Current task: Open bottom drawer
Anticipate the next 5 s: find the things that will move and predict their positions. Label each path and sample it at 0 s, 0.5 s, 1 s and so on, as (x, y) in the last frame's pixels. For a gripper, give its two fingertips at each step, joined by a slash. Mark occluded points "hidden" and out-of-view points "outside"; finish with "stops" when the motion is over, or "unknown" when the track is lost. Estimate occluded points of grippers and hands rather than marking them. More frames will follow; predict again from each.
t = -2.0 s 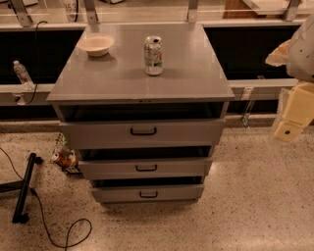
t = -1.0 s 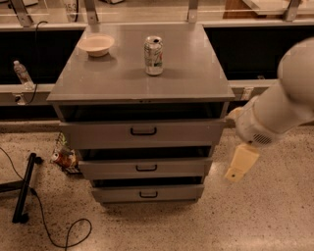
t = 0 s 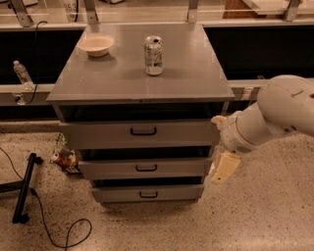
robot gripper with yellow fingers: (212, 120)/(214, 182) (213, 139)/(215, 197) (213, 155)/(215, 211) (204, 162)/(209, 212) (197, 166)/(203, 212) (195, 169)/(199, 212) (193, 176)/(197, 217) (193, 182)/(197, 222) (192, 184)/(198, 224) (189, 186)/(195, 225) (185, 187)/(192, 226)

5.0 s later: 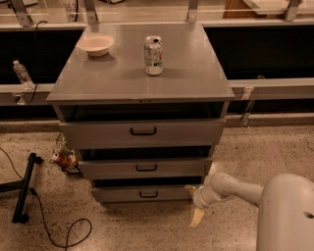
grey drawer with black handle: (148, 191) (148, 191) (148, 191) (148, 191) (148, 192) (148, 194) (148, 196) (148, 197) stops
robot gripper with yellow fingers: (185, 187)/(192, 226) (181, 184)/(187, 221) (179, 180)/(184, 217) (178, 181)/(183, 216) (178, 184)/(181, 210) (177, 188)/(179, 203) (177, 192)/(179, 201) (178, 195)/(180, 204) (180, 198)/(183, 206) (182, 193)/(185, 221) (185, 194)/(190, 229)

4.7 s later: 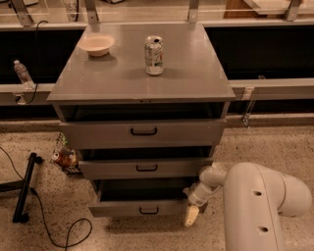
grey drawer with black handle: (148, 199) (148, 199) (148, 199) (148, 199) (148, 199) (148, 199) (148, 199) (148, 201) (148, 204) stops
robot gripper with yellow fingers: (184, 191)/(187, 226) (186, 195)/(191, 230) (187, 196)/(191, 231) (186, 195)/(190, 230) (184, 193)/(188, 230) (184, 194)/(186, 225) (183, 196)/(183, 221) (183, 201)/(184, 217) (184, 206)/(185, 219) (185, 207)/(186, 220) (186, 209)/(187, 227)

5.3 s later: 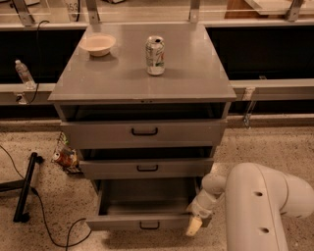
grey drawer with black handle: (149, 206) (149, 206) (149, 206) (149, 206) (149, 206) (149, 206) (149, 207) (149, 210) (149, 212) (149, 215) (149, 217)
robot gripper with yellow fingers: (186, 210)/(189, 235) (185, 207)/(189, 237) (184, 203)/(188, 239) (183, 202)/(188, 240) (185, 206)/(189, 239) (187, 210)/(190, 236) (189, 212)/(190, 229) (189, 218)/(191, 231) (190, 223)/(192, 235) (191, 227)/(193, 239) (192, 231)/(194, 243)

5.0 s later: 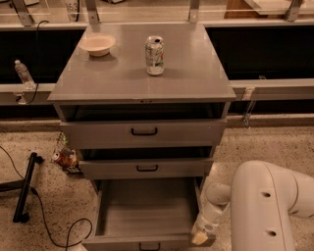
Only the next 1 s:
robot gripper with yellow fingers: (192, 231)/(194, 243) (197, 222)/(197, 240) (202, 213)/(200, 237)

